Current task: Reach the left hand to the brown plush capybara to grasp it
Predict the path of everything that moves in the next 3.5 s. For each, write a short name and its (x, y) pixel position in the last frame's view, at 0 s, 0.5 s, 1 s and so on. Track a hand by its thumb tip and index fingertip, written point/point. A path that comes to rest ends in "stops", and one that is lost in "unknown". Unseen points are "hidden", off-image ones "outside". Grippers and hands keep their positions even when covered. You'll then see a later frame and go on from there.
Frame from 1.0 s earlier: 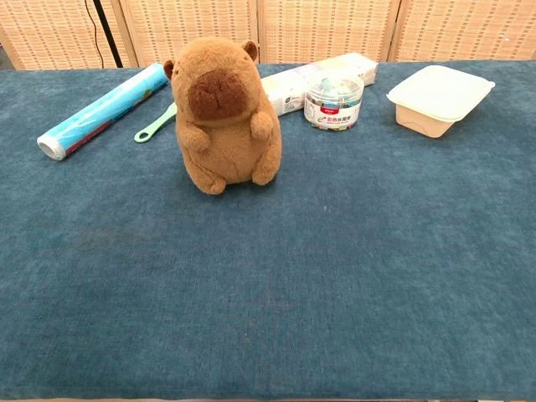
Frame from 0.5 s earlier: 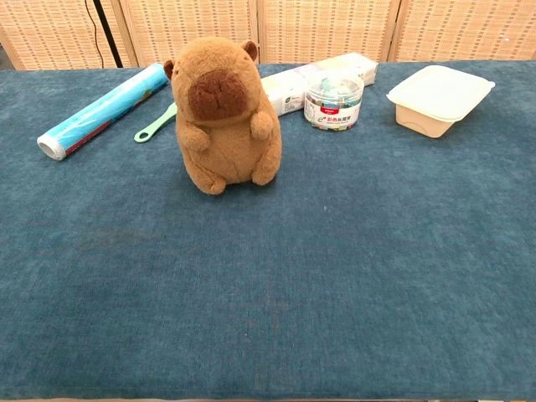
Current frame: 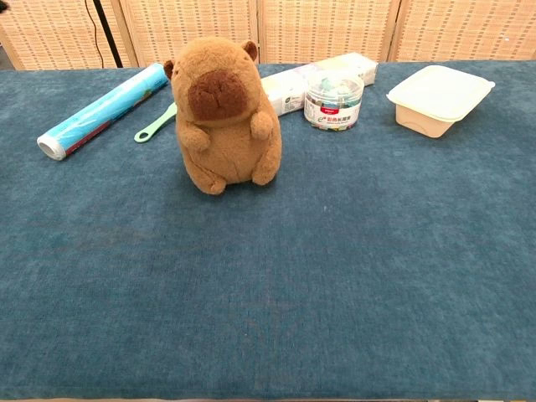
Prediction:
left robot hand: outside (88, 76)/(112, 43) (122, 73)/(141, 53) (156, 74)/(170, 56) (167, 75)/(175, 58) (171, 71)/(175, 59) (169, 66)/(174, 58) (167, 64)/(171, 57)

